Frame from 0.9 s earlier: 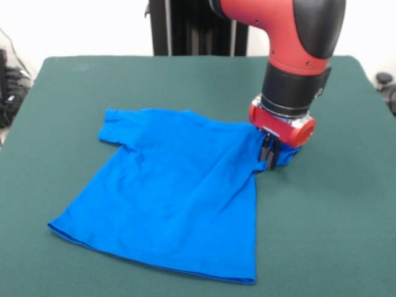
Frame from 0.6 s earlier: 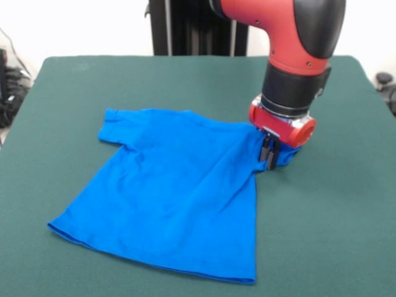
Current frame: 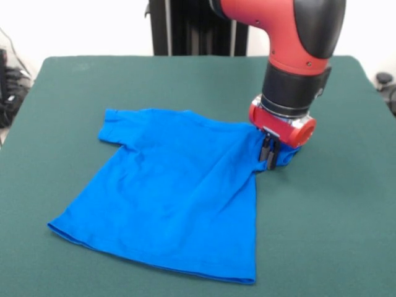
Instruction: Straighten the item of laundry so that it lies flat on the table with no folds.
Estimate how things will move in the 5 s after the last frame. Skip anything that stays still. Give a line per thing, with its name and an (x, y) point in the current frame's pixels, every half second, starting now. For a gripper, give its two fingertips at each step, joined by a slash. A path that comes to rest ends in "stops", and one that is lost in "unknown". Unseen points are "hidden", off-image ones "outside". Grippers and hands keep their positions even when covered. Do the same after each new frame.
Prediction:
gripper: (264, 167)/(264, 167) (264, 166)/(264, 166) (265, 165)/(265, 165) (265, 165)/(265, 165) (266, 162)/(266, 162) (267, 156)/(267, 156) (268, 155)/(268, 155) (268, 156)/(268, 156) (268, 158)/(268, 158) stops

